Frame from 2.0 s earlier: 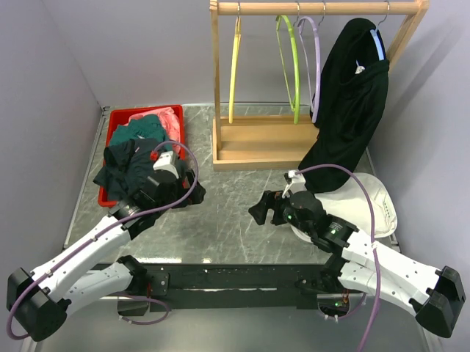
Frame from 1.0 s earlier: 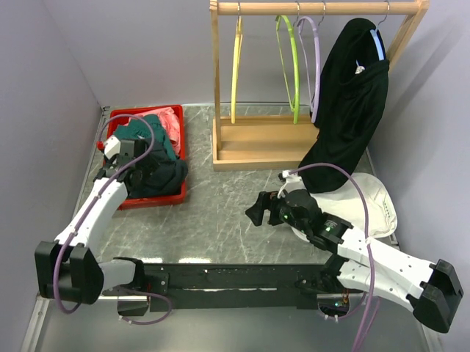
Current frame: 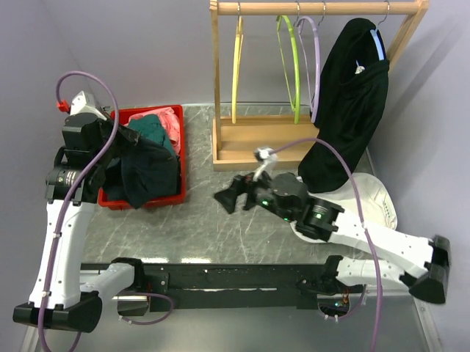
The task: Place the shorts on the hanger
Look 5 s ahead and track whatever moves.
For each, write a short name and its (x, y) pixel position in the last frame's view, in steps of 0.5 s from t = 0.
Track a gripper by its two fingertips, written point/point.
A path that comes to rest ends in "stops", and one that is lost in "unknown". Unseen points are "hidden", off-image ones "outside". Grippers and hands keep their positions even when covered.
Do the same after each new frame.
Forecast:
dark navy shorts: (141, 170) (149, 180) (153, 175) (198, 182) (210, 196) (219, 205) (224, 209) (226, 207) (231, 202) (249, 163) (241, 183)
robot's left gripper: (137, 132)/(137, 132) (151, 143)/(151, 143) (144, 136)/(144, 136) (183, 139)/(183, 139) (214, 195)/(224, 194) (192, 224)/(210, 222) (187, 238)/(206, 237) (189, 232)/(201, 231) (192, 202)/(192, 202) (188, 139)/(188, 139) (188, 163)/(188, 163)
robot's right gripper: (213, 193)/(234, 183) (157, 180)/(183, 168) (179, 149)/(181, 149) (214, 160)/(215, 160) (271, 211)/(272, 212) (268, 210)/(283, 211) (267, 210)/(284, 208) (260, 221)/(280, 216) (272, 205)/(272, 205) (319, 141)/(319, 141) (289, 167)/(289, 167)

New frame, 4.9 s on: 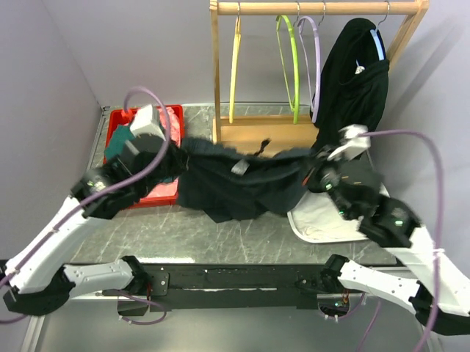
dark navy shorts: (241, 180) (239, 201) (245, 205) stops
purple hanger: (312, 65) (312, 65) (312, 65) (312, 65) (312, 65) (315, 65) (315, 65) (319, 65) (321, 64) (323, 63) (323, 67)
robot's left gripper: (188, 154)/(188, 154) (202, 208)/(203, 208) (194, 204)/(213, 199) (193, 201)/(212, 196) (189, 190)/(208, 186) (185, 187)/(204, 186) (186, 186)/(205, 185) (189, 184)/(209, 184) (191, 186)/(211, 186) (195, 187)/(217, 187) (195, 185)/(218, 185)
robot's right gripper: (297, 157)/(297, 157) (272, 211)/(280, 212) (290, 175)/(311, 178) (322, 102)/(350, 110) (316, 57)/(342, 62) (312, 67)/(327, 70) (316, 67)/(319, 67) (320, 64)/(324, 65) (323, 63)/(326, 63) (322, 60)/(326, 61) (324, 67)/(327, 67)

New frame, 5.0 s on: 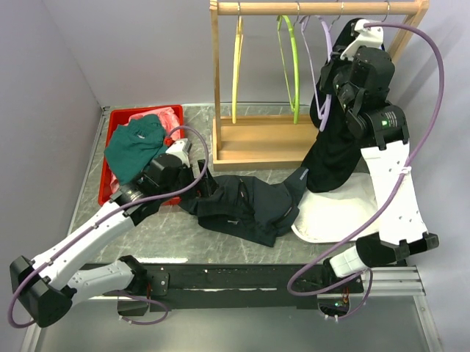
purple hanger: (322, 67) (324, 113) (304, 186) (287, 205) (280, 219) (270, 217) (252, 212) (236, 206) (231, 208) stops
robot's left gripper: (195, 185)/(218, 185) (191, 189)/(215, 187) (185, 213)/(204, 210) (191, 221)/(205, 218) (196, 203)/(208, 201) (203, 197)/(204, 197) (203, 189)/(203, 189) (207, 194)/(207, 194) (206, 193)/(221, 198) (221, 185)/(238, 193) (227, 181)/(241, 187)
robot's right gripper: (324, 68)/(328, 68) (335, 116)/(339, 117) (309, 189)/(312, 189) (296, 207)/(298, 206) (292, 224)/(294, 223) (277, 221)/(279, 219) (258, 218)/(260, 217) (246, 221)/(247, 219) stops

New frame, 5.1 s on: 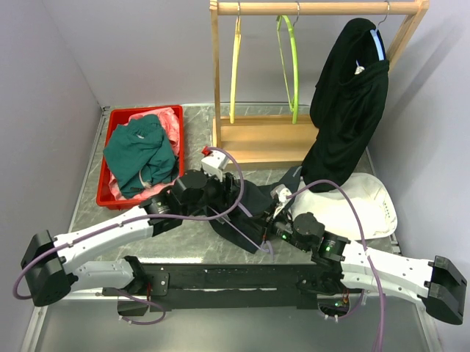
dark navy shorts: (247, 209) (247, 209) (246, 209) (244, 209) (244, 209) (242, 207) (240, 203) (238, 201) (239, 202) (238, 200) (235, 197)
purple hanger: (231, 208) (231, 208) (229, 210) (225, 212) (222, 213) (222, 208) (220, 199) (218, 193) (219, 190) (218, 187) (217, 175)
robot's left gripper: (229, 181)/(242, 188) (235, 186)/(235, 186) (228, 185)/(229, 185) (223, 188)/(223, 188) (222, 188)/(222, 188) (219, 185)/(219, 185) (213, 170)/(213, 170) (208, 166)/(208, 166) (208, 164)/(208, 164) (208, 163)/(208, 163) (212, 148)/(212, 148)
robot's right gripper: (243, 219)/(245, 217) (243, 216)/(246, 214) (263, 207)/(273, 203) (248, 237)/(259, 233) (241, 244)/(255, 238) (252, 233)/(252, 233) (265, 228)/(266, 228) (274, 223)/(274, 223) (280, 218)/(280, 218) (269, 206)/(270, 206) (254, 179)/(254, 180)

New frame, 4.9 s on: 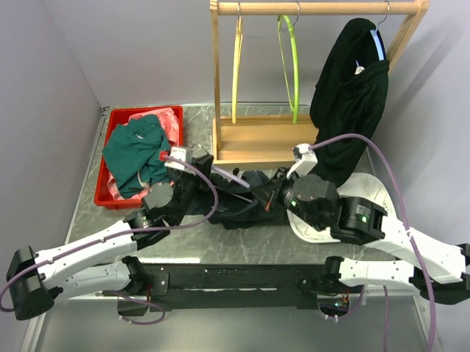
dark navy shorts: (234, 197) (241, 199) (241, 206) (239, 217) (237, 222) (237, 223) (241, 223) (242, 224) (244, 224) (253, 210) (272, 184)
purple hanger: (217, 178) (216, 163) (216, 161) (216, 171) (217, 176) (218, 177) (221, 176) (226, 179) (240, 183) (272, 168) (304, 144)
robot's left gripper: (212, 154)/(212, 154) (217, 129)/(217, 129) (216, 139)/(216, 139) (218, 146)/(218, 146) (218, 148)/(218, 148) (221, 149)/(221, 149) (224, 149)/(224, 149) (225, 153)/(225, 153) (221, 148)/(245, 158) (210, 145)/(234, 155) (208, 149)/(232, 160)
robot's right gripper: (253, 187)/(254, 187) (263, 158)/(278, 156) (281, 174)/(295, 165) (264, 193)/(276, 182) (256, 203)/(269, 188) (255, 206)/(268, 189) (256, 207)/(269, 189) (251, 201)/(255, 198) (261, 209)/(264, 207) (285, 204)/(289, 204) (307, 180)/(310, 181)

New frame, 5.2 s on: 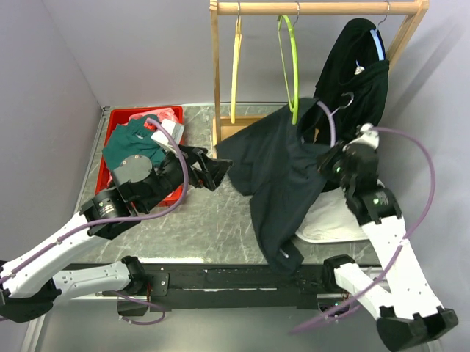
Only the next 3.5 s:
dark navy shorts: (281, 172) (305, 140) (319, 118) (321, 108) (321, 103) (318, 105) stops
purple hanger: (319, 133) (341, 88) (347, 63) (347, 53) (346, 49) (341, 54) stops
robot's left gripper: (208, 150)/(232, 160) (213, 155)/(237, 166) (210, 153)/(234, 166) (216, 154)/(241, 167) (224, 147)/(249, 162) (225, 148)/(251, 163) (225, 157)/(251, 168) (217, 176)/(241, 182)
robot's right gripper: (319, 156)/(322, 157) (335, 115)/(339, 117) (342, 95)/(346, 96) (345, 87)/(349, 88) (347, 77)/(351, 78) (336, 82)/(353, 83) (346, 99)/(375, 108) (317, 166)/(338, 173)

